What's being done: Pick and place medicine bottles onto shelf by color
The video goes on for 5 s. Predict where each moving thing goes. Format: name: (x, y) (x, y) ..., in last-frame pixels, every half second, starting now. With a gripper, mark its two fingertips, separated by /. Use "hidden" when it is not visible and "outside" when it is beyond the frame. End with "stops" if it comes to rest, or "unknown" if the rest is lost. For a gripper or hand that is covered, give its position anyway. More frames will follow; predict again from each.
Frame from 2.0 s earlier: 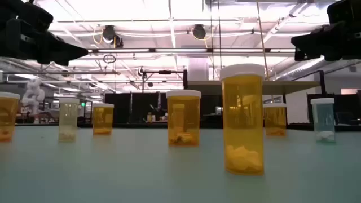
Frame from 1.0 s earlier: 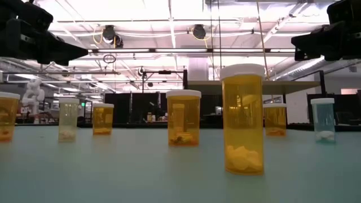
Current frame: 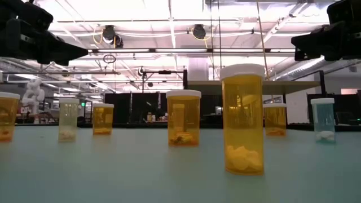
robot's left gripper: (88, 53)/(87, 52) (88, 53)/(87, 52) (88, 53)/(87, 52) (88, 53)/(87, 52) (88, 53)/(87, 52) (88, 53)/(87, 52) (83, 27)/(82, 26) outside outside outside outside
robot's right gripper: (294, 43)/(294, 43) (294, 43)/(294, 43) (294, 43)/(294, 43) (294, 43)/(294, 43) (294, 43)/(294, 43) (294, 43)/(294, 43) (294, 41)/(294, 41) (293, 29)/(293, 29) (294, 45)/(294, 45) (282, 48)/(282, 48) (274, 24)/(273, 26)

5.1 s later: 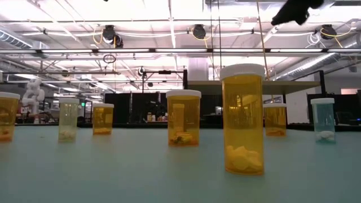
amber pill bottle: (275, 120) (275, 120) (275, 120) (275, 120) (275, 120) (275, 120) (275, 120) (275, 119) (277, 116) (278, 113) (273, 90)
robot's right gripper: (271, 19)/(270, 23) (260, 39)/(259, 45) (270, 70)/(270, 73) (285, 94)/(282, 92) (272, 95)/(271, 94) (269, 102)/(274, 104) (274, 118)/(280, 117) (271, 111)/(276, 112) (273, 111)/(276, 112) (276, 104)/(277, 106) (267, 71)/(269, 75)

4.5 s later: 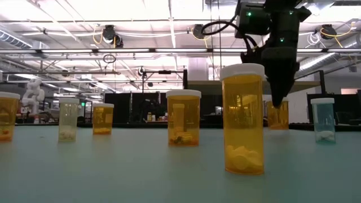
amber pill bottle: (278, 113) (273, 90) (268, 66) (269, 67) (273, 77) (274, 78) stops
robot's right gripper: (276, 104)/(277, 106) (267, 71)/(269, 75) (261, 50)/(265, 54) (269, 64)/(275, 66) (272, 72)/(279, 72) (272, 73)/(280, 72) (271, 73)/(281, 73) (270, 79)/(281, 77) (268, 78)/(282, 76) (266, 78)/(284, 75) (264, 66)/(281, 65)

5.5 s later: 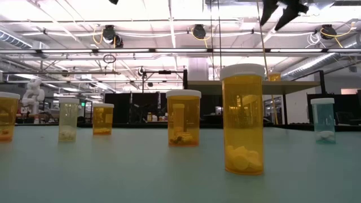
amber pill bottle: (103, 119) (103, 119) (103, 119) (103, 119) (103, 119) (103, 119) (103, 119) (106, 119) (106, 119) (109, 118) (122, 108)
robot's left gripper: outside outside (121, 12)/(120, 10) (100, 37)/(99, 33) (83, 65)/(88, 60) (90, 90)/(98, 91) (95, 106)/(104, 109) (98, 108)/(108, 111) (103, 109)/(115, 112) (105, 110)/(111, 112) (120, 105)/(123, 104)
robot's right gripper: (261, 25)/(274, 30) (260, 20)/(266, 32) (248, 3)/(241, 22) outside/(250, 12) outside outside/(244, 6) outside/(244, 7) outside/(244, 7) outside/(244, 7) outside/(244, 7) outside/(241, 9)

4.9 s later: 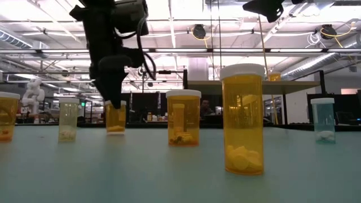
amber pill bottle: (116, 116) (148, 76) (172, 31) (182, 17) (187, 12) (195, 4) (201, 0) (207, 0) (215, 0) (213, 0) hidden
robot's left gripper: (116, 108)/(119, 109) (149, 67)/(149, 63) (177, 18)/(168, 16) (185, 7)/(173, 11) outside/(174, 6) outside outside outside outside outside outside
robot's right gripper: outside/(243, 7) outside/(226, 15) (218, 7)/(212, 32) (203, 12)/(196, 38) (202, 3)/(190, 30) outside/(187, 20) outside/(192, 13) outside/(193, 5) outside/(205, 5) outside/(205, 1) outside

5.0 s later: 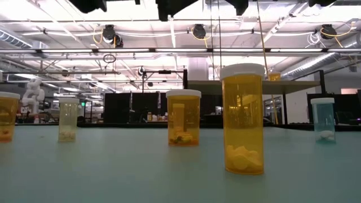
amber pill bottle: hidden hidden hidden hidden hidden (207, 0) (202, 27) (199, 40) (194, 50) (195, 46) (196, 43)
robot's left gripper: outside outside outside outside outside outside (201, 34)/(203, 28) (197, 47)/(199, 43) (194, 52)/(195, 50) (195, 50)/(195, 48) (197, 44)/(196, 43)
robot's right gripper: outside outside outside outside outside (221, 10)/(220, 31) (231, 16)/(232, 32) (207, 2)/(207, 8) (202, 48)/(198, 48) (198, 38)/(195, 39) (198, 35)/(195, 38)

